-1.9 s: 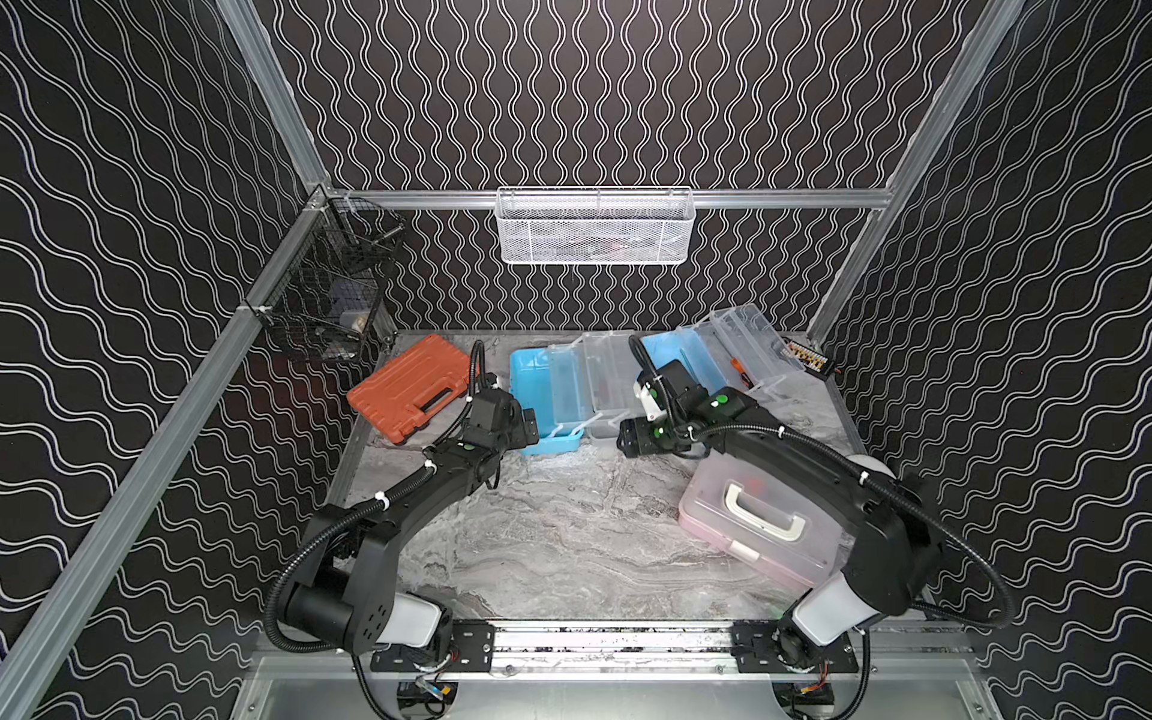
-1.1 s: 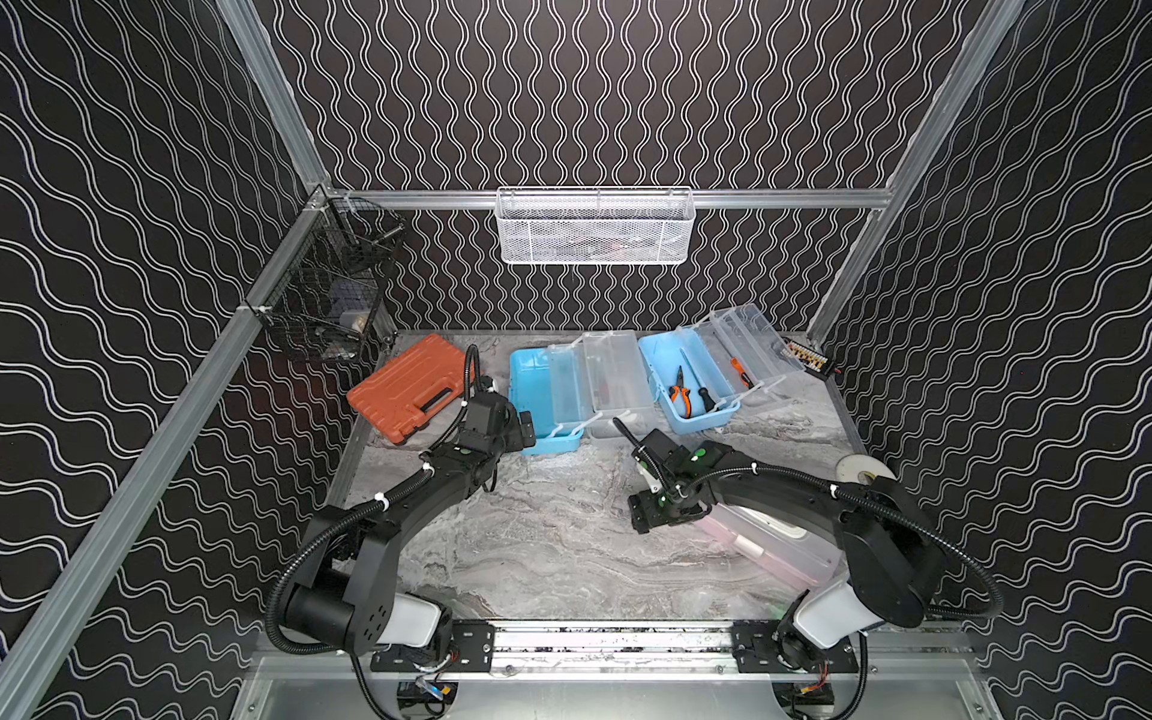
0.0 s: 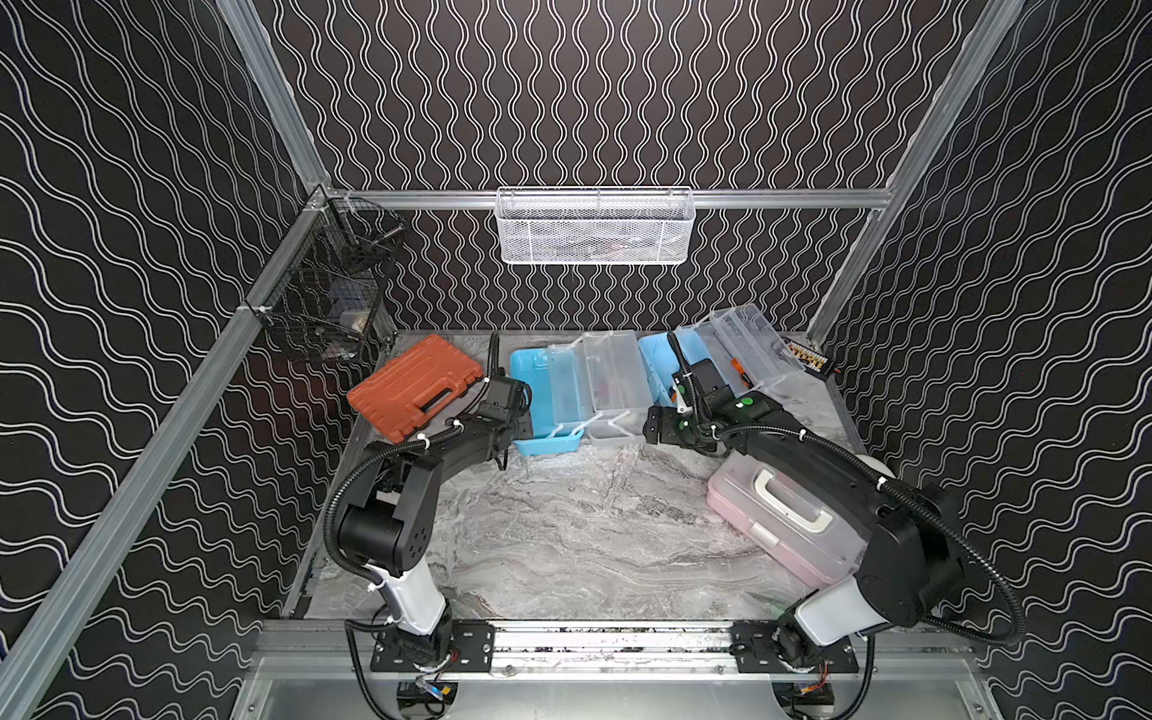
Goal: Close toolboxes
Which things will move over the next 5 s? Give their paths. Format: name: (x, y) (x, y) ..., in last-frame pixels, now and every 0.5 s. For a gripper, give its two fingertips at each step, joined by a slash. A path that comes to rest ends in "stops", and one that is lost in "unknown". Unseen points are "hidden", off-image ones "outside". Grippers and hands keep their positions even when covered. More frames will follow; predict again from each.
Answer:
blue toolbox with clear lid and white handle: (576, 392) (572, 400) (565, 414) (563, 418) (563, 418) (564, 417) (567, 416) (564, 416) (559, 414) (553, 413) (542, 412)
robot's left gripper: (499, 422)/(524, 418) (506, 432)/(512, 432) (494, 459)/(501, 458) (492, 465)/(499, 464) stops
robot's right gripper: (644, 430)/(684, 435) (644, 416)/(683, 423) (650, 407)/(685, 418) (640, 430)/(664, 437) (639, 437)/(645, 439) (641, 436)/(643, 437) (645, 433)/(646, 433) (641, 423)/(643, 423) (630, 417)/(632, 416) (615, 412)/(617, 411) (588, 408)/(590, 407)

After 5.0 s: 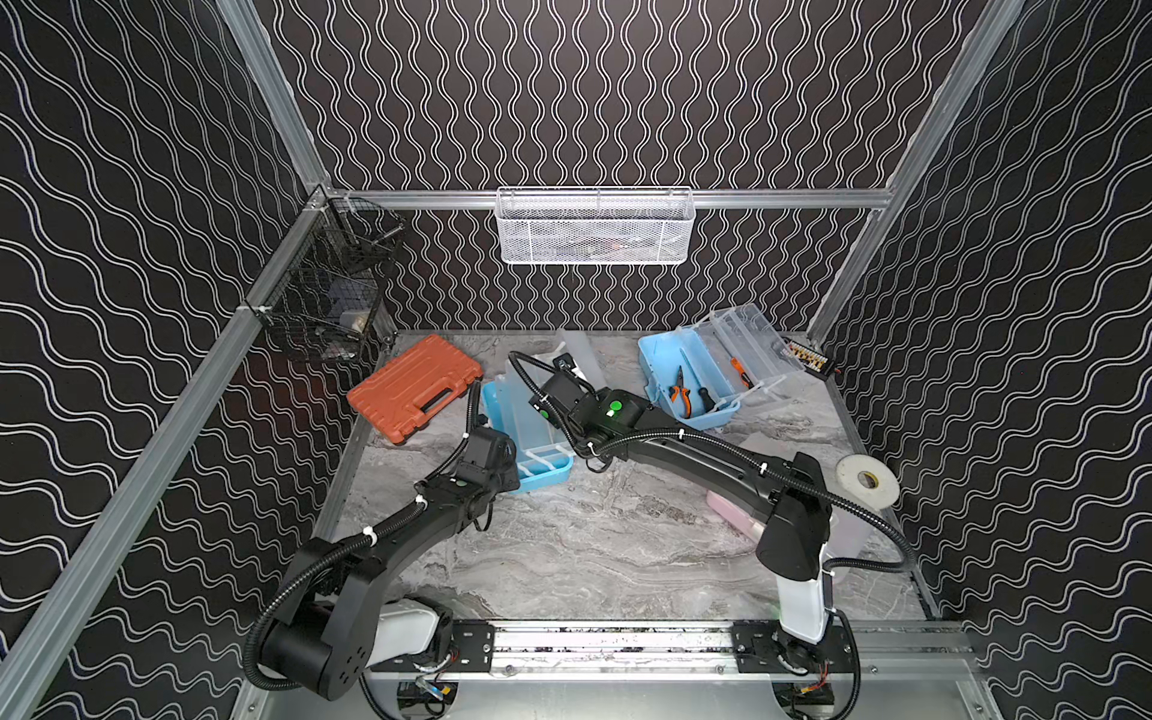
blue toolbox with clear lid and white handle: (542, 412) (535, 418) (533, 425) (534, 428) (535, 432) (535, 436) (536, 438) (541, 440) (569, 446) (608, 455) (623, 459)
robot's left gripper: (500, 468)/(508, 466) (500, 469)/(509, 467) (503, 472)/(512, 470) (500, 477)/(509, 475) (468, 475)/(507, 467) (459, 474)/(506, 463) (458, 465)/(504, 452) (460, 465)/(504, 451) (467, 467)/(511, 453) (491, 478)/(532, 473) (538, 476)/(577, 492)
robot's right gripper: (588, 408)/(590, 407) (547, 416)/(551, 414) (514, 441)/(526, 435) (520, 440)/(544, 428) (550, 437)/(585, 424) (554, 443)/(593, 430) (532, 435)/(573, 419) (533, 431)/(568, 414) (577, 443)/(613, 425) (623, 454)/(666, 439) (627, 449)/(672, 434)

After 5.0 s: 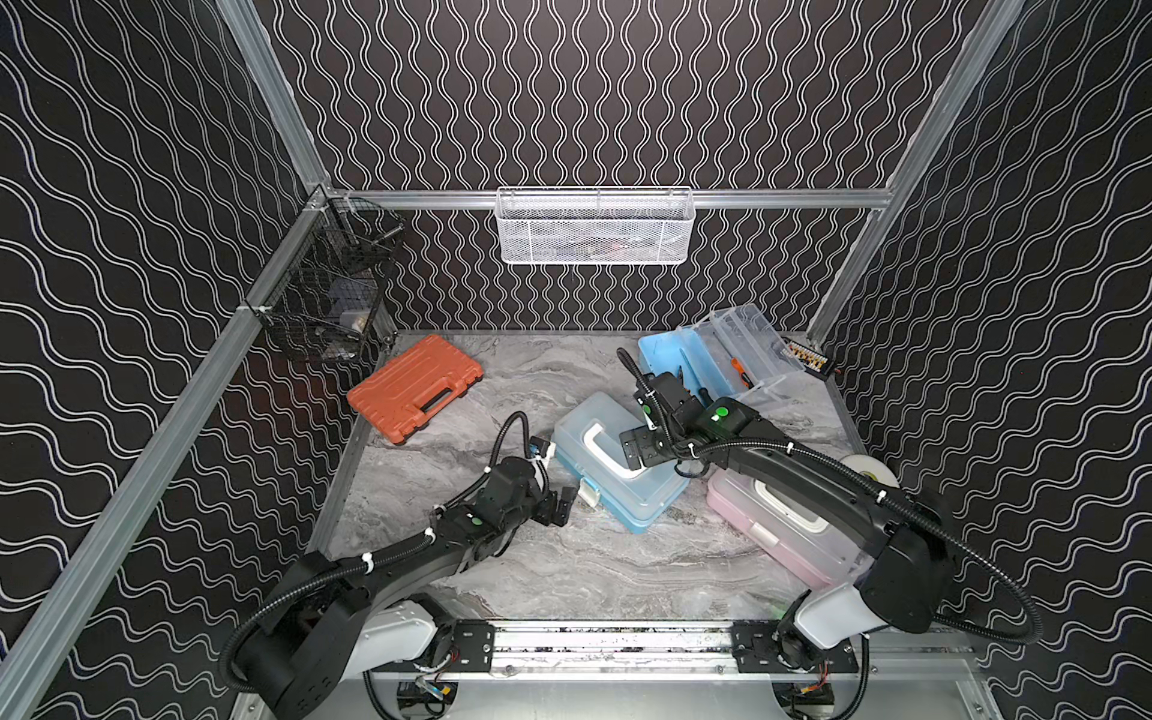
robot's left gripper: (538, 476)/(577, 492) (551, 491)/(590, 513) (559, 484)/(601, 503) (558, 482)/(600, 497) (545, 474)/(590, 487) (553, 485)/(596, 502) (551, 485)/(595, 496) (533, 481)/(579, 484) (514, 484)/(561, 484) (548, 483)/(591, 499) (553, 481)/(594, 496)
robot's right gripper: (627, 449)/(672, 434) (612, 447)/(656, 433) (606, 450)/(650, 437) (605, 452)/(649, 440) (605, 455)/(649, 443) (600, 457)/(643, 444) (596, 453)/(639, 441) stops

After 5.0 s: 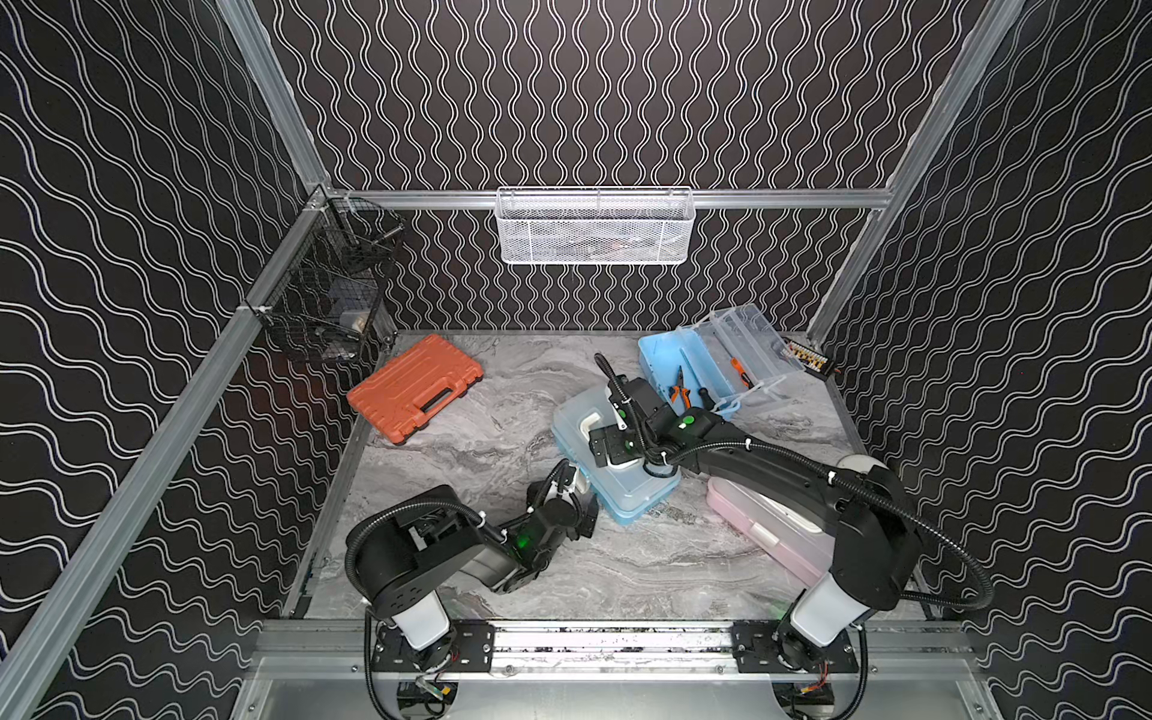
robot's left gripper: (553, 481)/(594, 496) (544, 474)/(587, 484) (530, 469)/(575, 473) (522, 466)/(568, 471) (534, 464)/(580, 475) (546, 453)/(591, 470) (554, 445)/(597, 464) (533, 433)/(578, 443) (495, 456)/(541, 449) (496, 478)/(541, 470) (520, 463)/(563, 457)

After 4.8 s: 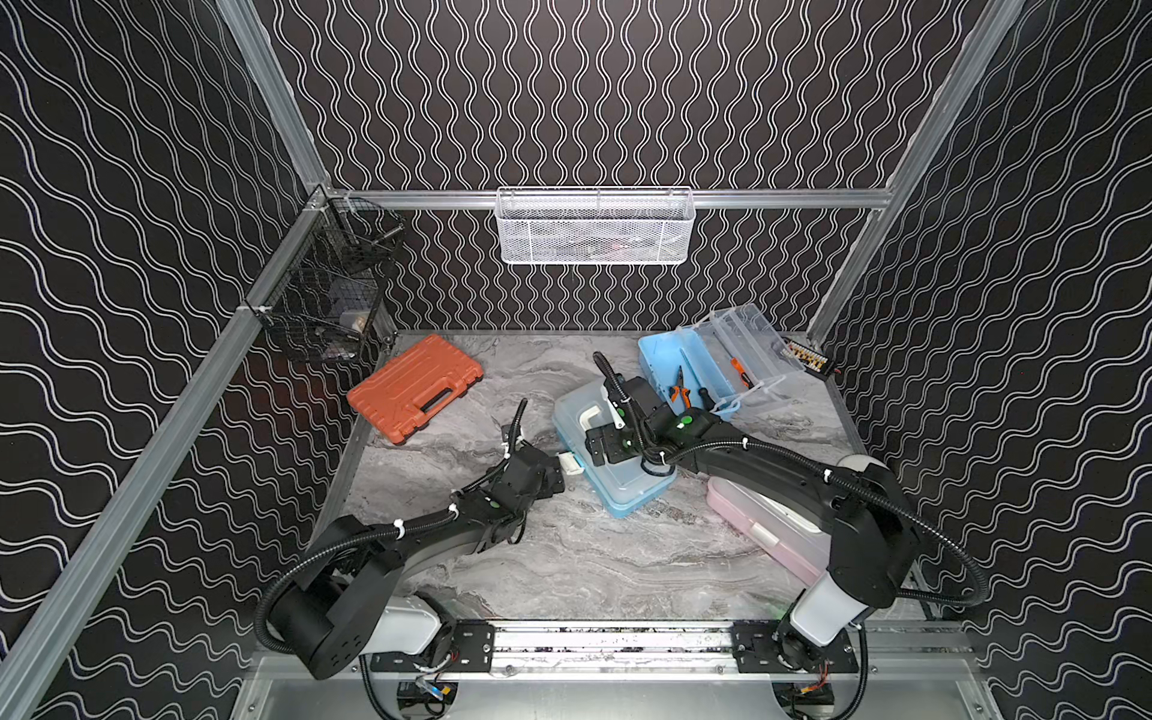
robot's left gripper: (512, 469)/(555, 461) (525, 461)/(567, 455) (526, 458)/(568, 452) (528, 454)/(569, 445) (540, 454)/(577, 443) (540, 465)/(577, 453) (545, 465)/(581, 454) (546, 469)/(580, 455) (535, 481)/(572, 469) (535, 478)/(573, 467) (540, 465)/(577, 455)

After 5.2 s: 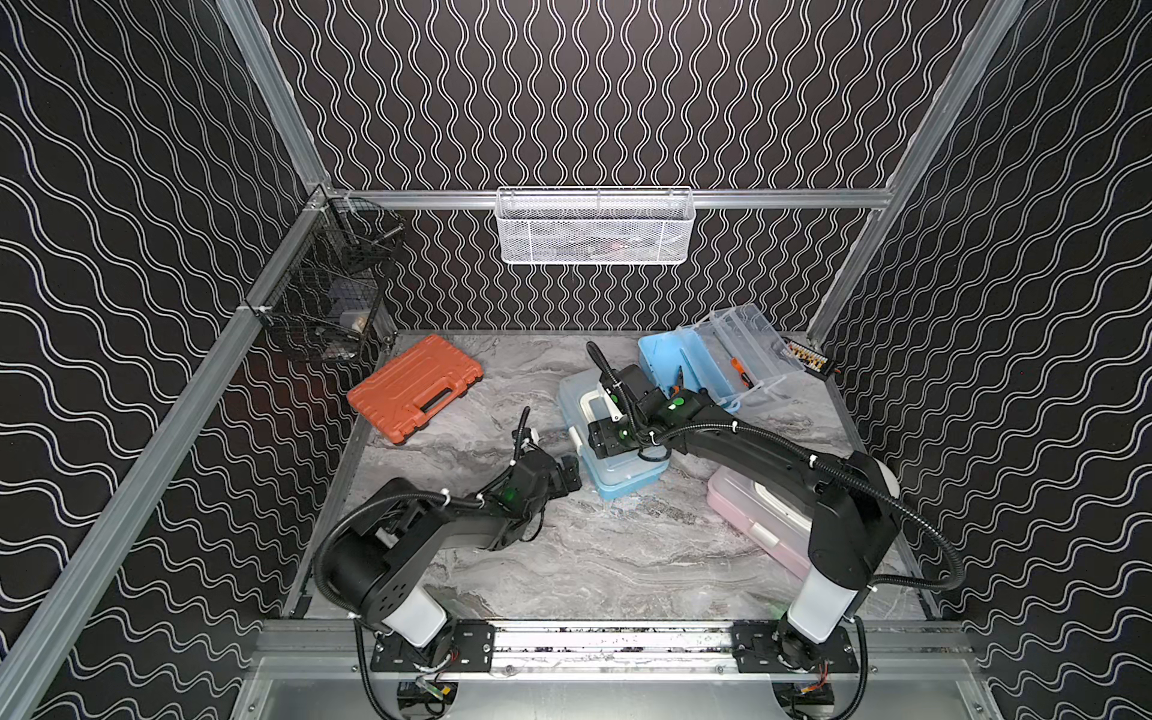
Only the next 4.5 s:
blue toolbox with clear lid and white handle: (612, 434) (612, 432) (594, 431) (549, 427) (520, 427) stops
blue toolbox holding orange-handled tools: (715, 369) (715, 369) (715, 369) (715, 369) (715, 369) (715, 369) (715, 369) (715, 369) (696, 381) (655, 405)
robot's left gripper: (539, 470)/(576, 460) (509, 468)/(552, 459) (497, 474)/(542, 466) (491, 473)/(536, 466) (484, 476)/(531, 472) (514, 478)/(558, 478) (542, 478)/(586, 487) (530, 494)/(574, 499) (494, 490)/(538, 483) (481, 487)/(525, 477)
robot's right gripper: (589, 443)/(622, 433) (630, 434)/(674, 426) (614, 446)/(654, 441) (550, 438)/(587, 433) (512, 435)/(545, 431) (612, 394)/(652, 396) (657, 398)/(694, 400) (661, 409)/(679, 409) (642, 422)/(647, 421) (609, 460)/(612, 459)

